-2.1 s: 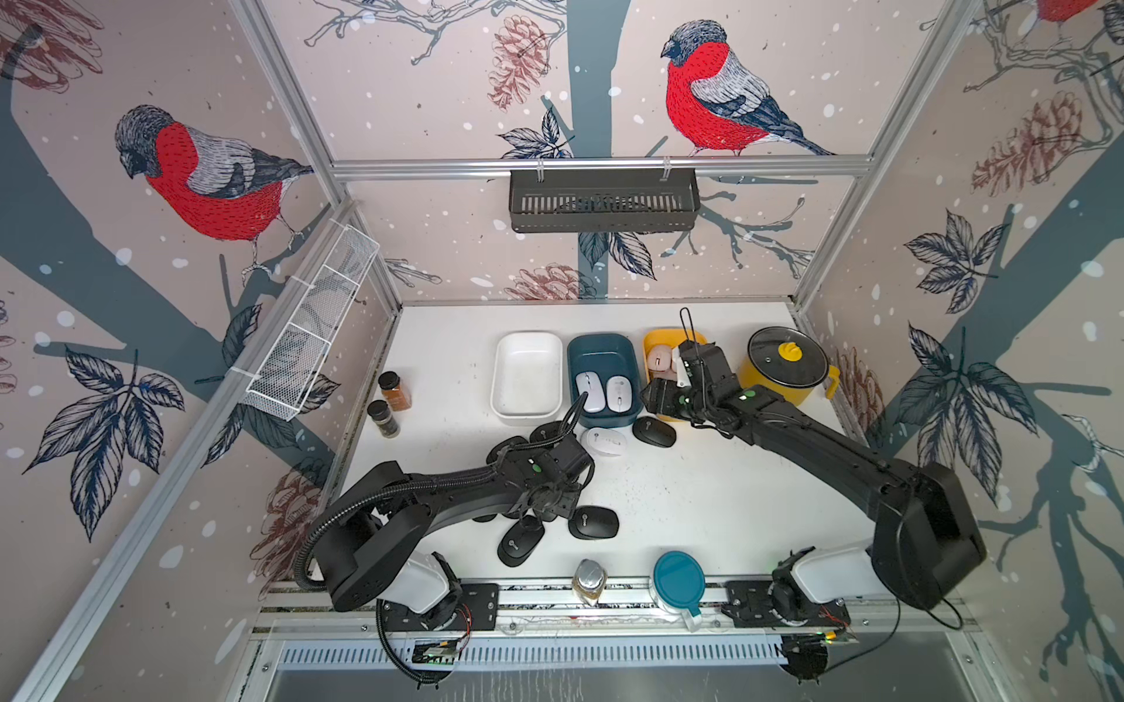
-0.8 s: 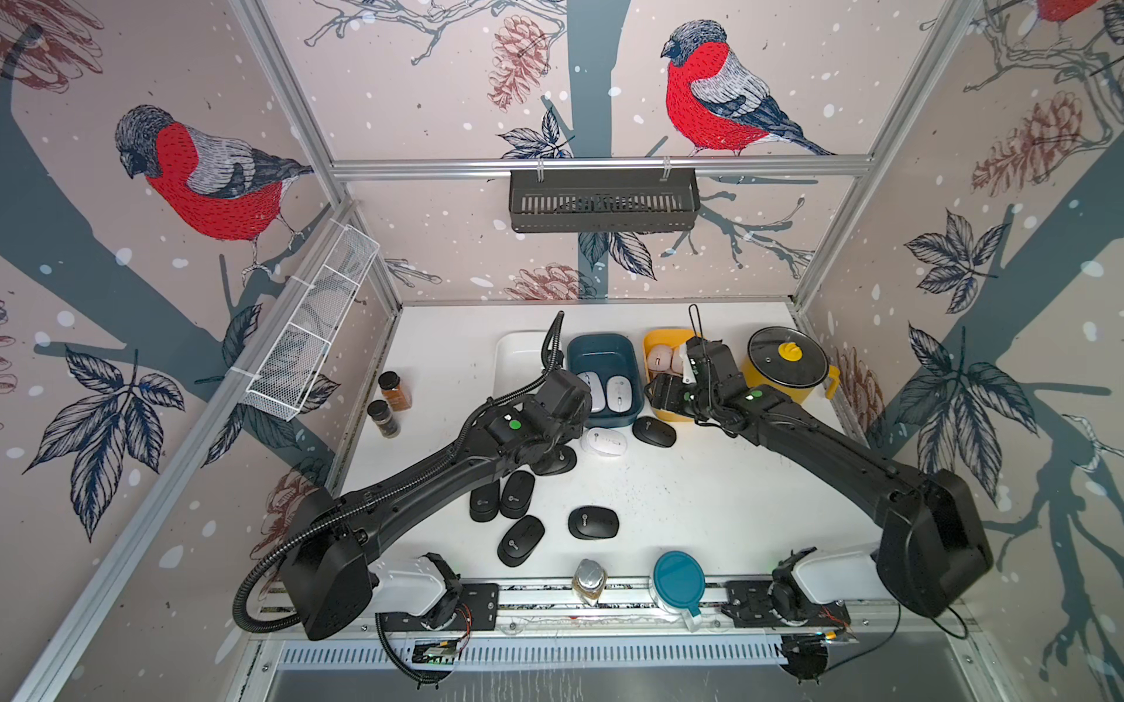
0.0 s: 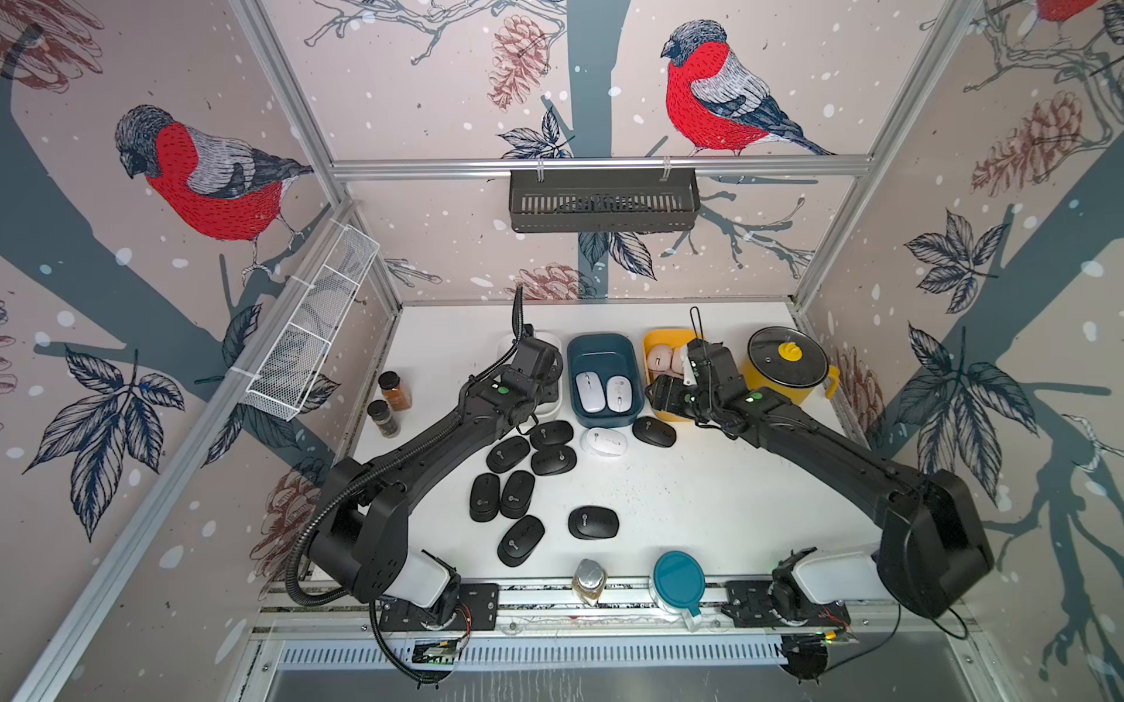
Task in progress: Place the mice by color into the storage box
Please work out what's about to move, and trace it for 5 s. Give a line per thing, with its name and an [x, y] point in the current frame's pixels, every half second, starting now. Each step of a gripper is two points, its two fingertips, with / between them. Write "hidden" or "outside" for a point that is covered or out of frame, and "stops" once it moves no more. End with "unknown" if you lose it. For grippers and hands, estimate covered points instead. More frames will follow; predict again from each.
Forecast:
robot's left gripper: [522, 376]/[549, 375] [525, 377]/[550, 376] [526, 382]/[549, 380] [528, 386]/[552, 385] [524, 382]/[555, 380] [507, 353]/[541, 348] [476, 413]/[512, 404] [465, 475]/[500, 461] [468, 503]/[499, 485] [467, 509]/[499, 491] [474, 511]/[505, 495]
robot's right gripper: [647, 391]/[675, 399] [647, 393]/[675, 401] [647, 395]/[675, 403] [648, 397]/[676, 406] [649, 398]/[676, 407] [644, 396]/[672, 405] [636, 398]/[664, 406] [625, 399]/[652, 406] [619, 402]/[645, 409] stops

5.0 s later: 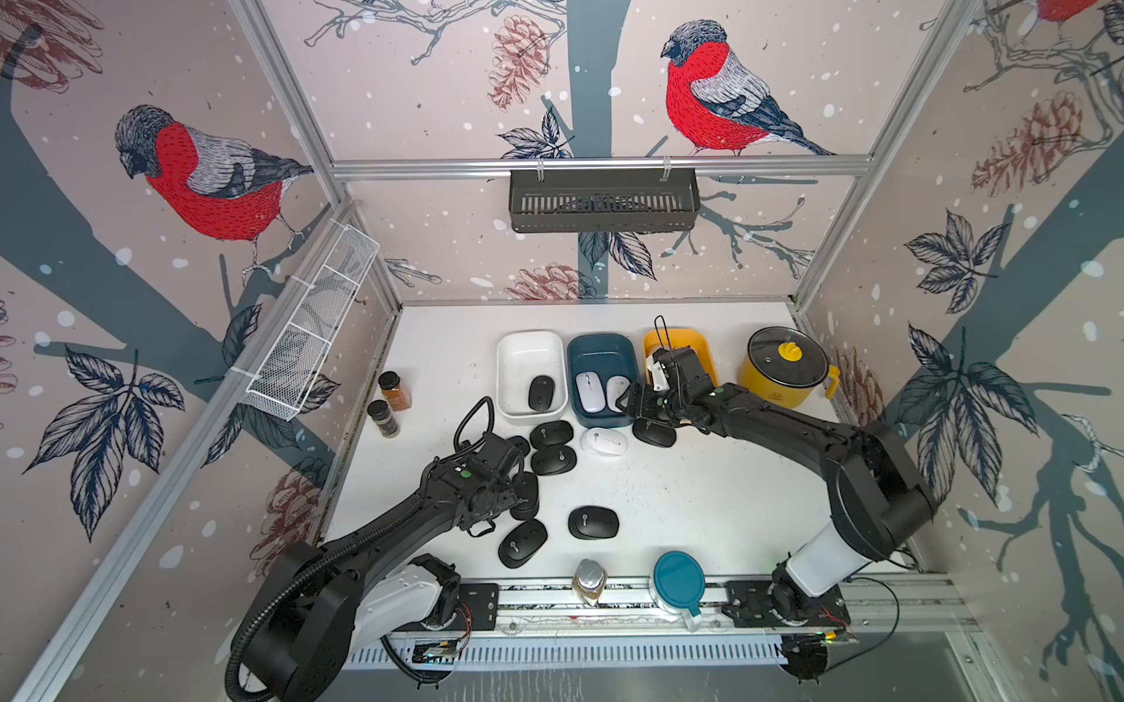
robot's left gripper: [474, 511]/[505, 496] [478, 505]/[504, 494] [477, 498]/[504, 488] [477, 479]/[504, 468] [485, 445]/[512, 436] [501, 403]/[527, 398] [507, 386]/[532, 383] [505, 393]/[529, 391] [508, 393]/[532, 391] [506, 391]/[534, 389] [505, 362]/[536, 357]

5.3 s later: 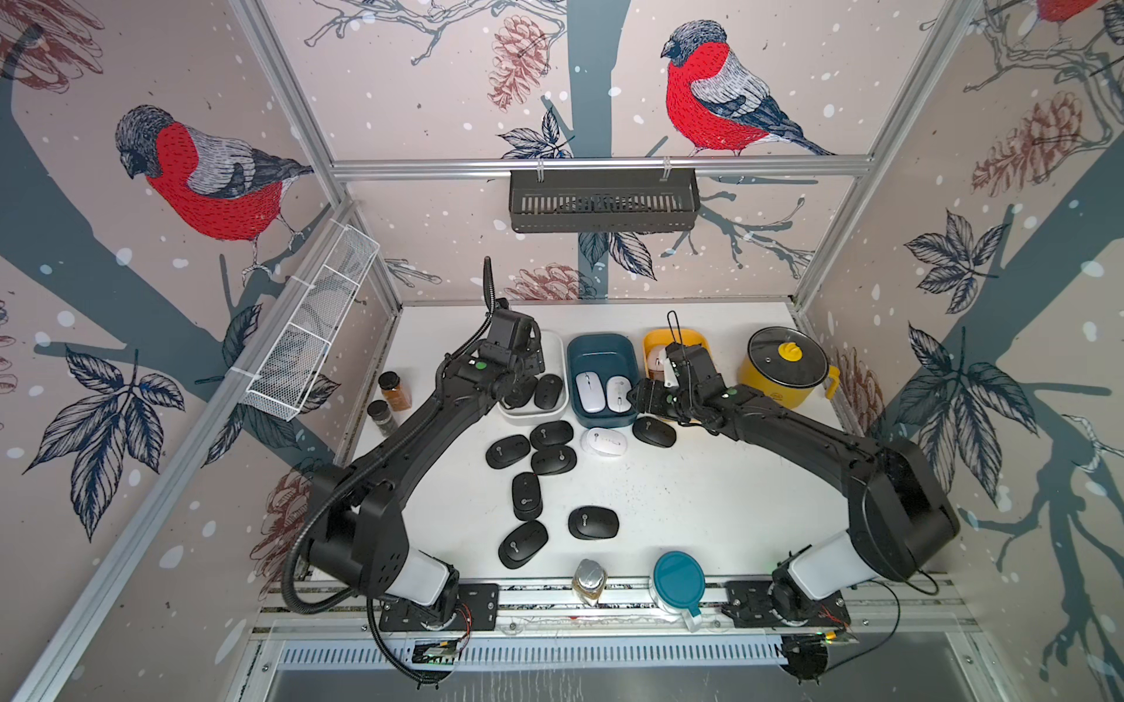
robot's left gripper: [501, 355]/[534, 349] [503, 395]/[538, 394] [513, 451]/[549, 451] [513, 498]/[548, 498] [509, 500]/[545, 496] [509, 498]/[545, 494] [509, 498]/[543, 495] [512, 497]/[544, 493] [514, 497]/[542, 493] [510, 488]/[538, 484] [508, 464]/[537, 459]

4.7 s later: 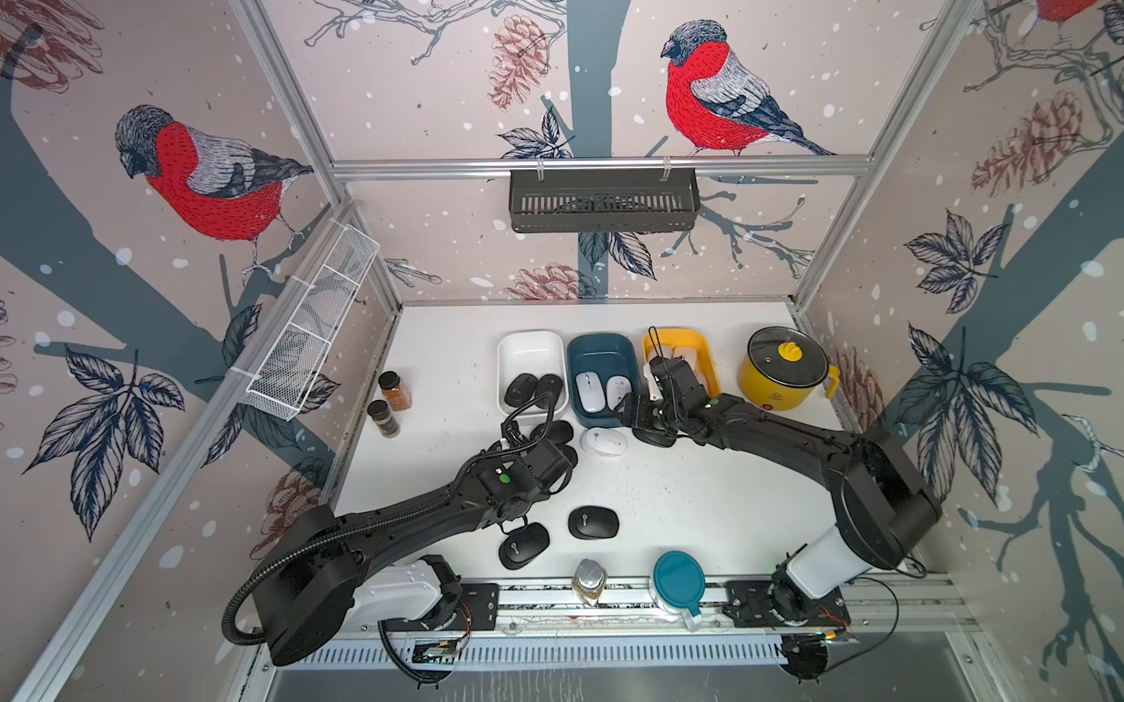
robot's left gripper: [509, 480]/[536, 475] [508, 450]/[537, 445] [509, 414]/[538, 409] [508, 386]/[535, 382] [515, 372]/[541, 369] [516, 370]/[540, 367] [520, 365]/[543, 363] [521, 363]/[544, 361] [520, 361]/[548, 357] [519, 347]/[550, 342] [499, 415]/[534, 409]

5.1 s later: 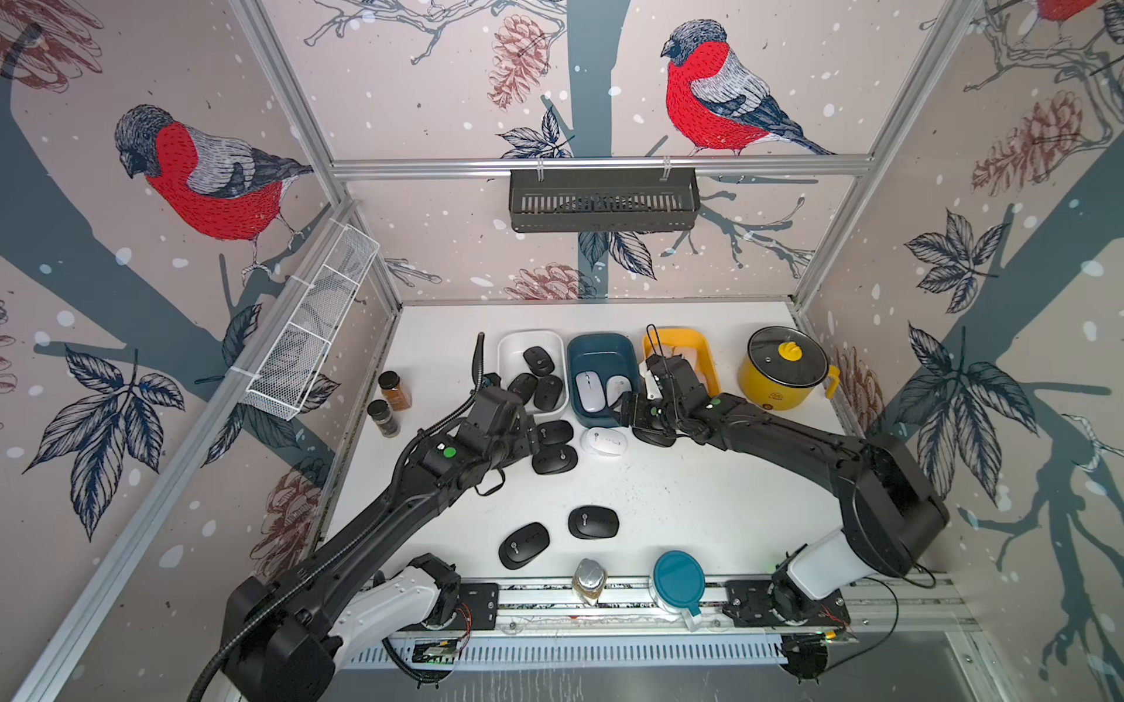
robot's left gripper: [500, 432]/[534, 427] [517, 508]/[551, 507] [506, 534]/[541, 532] [505, 536]/[543, 535] [503, 547]/[545, 551] [498, 550]/[543, 556] [495, 549]/[540, 555] [495, 537]/[534, 538] [501, 536]/[536, 538] [507, 528]/[536, 530] [509, 468]/[539, 465]
robot's right gripper: [610, 411]/[637, 417] [589, 420]/[616, 423] [582, 425]/[609, 428] [579, 433]/[606, 435] [572, 439]/[598, 441] [570, 442]/[596, 444] [568, 443]/[595, 445] [569, 445]/[595, 448] [569, 445]/[595, 448] [570, 443]/[596, 447] [585, 423]/[610, 428]

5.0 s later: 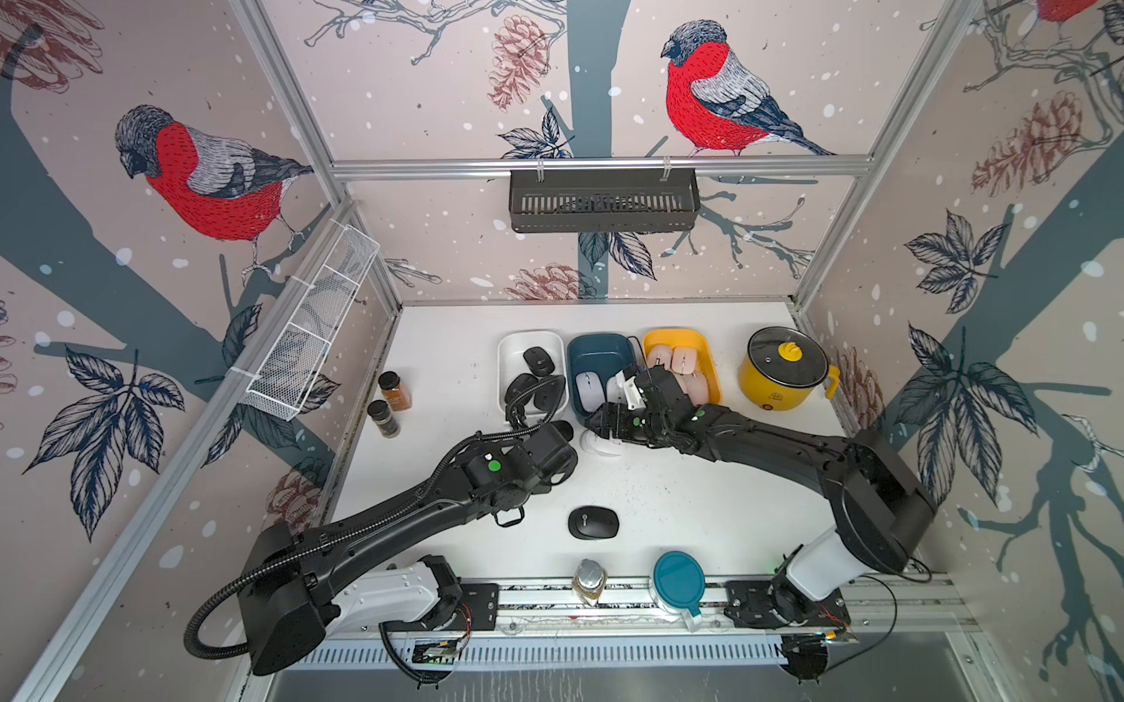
robot's left gripper: [509, 468]/[539, 465] [513, 396]/[541, 394] [516, 366]/[542, 364] [510, 366]/[535, 364] [511, 367]/[535, 365] [511, 367]/[534, 364] [510, 362]/[539, 358] [512, 339]/[543, 332] [509, 356]/[544, 351] [496, 386]/[532, 379] [491, 387]/[528, 377]
robot's right gripper: [585, 423]/[610, 428] [603, 418]/[629, 425] [615, 414]/[641, 421] [614, 408]/[640, 416] [617, 407]/[643, 415] [617, 409]/[642, 417] [617, 409]/[642, 418] [612, 408]/[638, 413] [596, 468]/[623, 452] [591, 524]/[612, 495] [586, 537]/[604, 504]

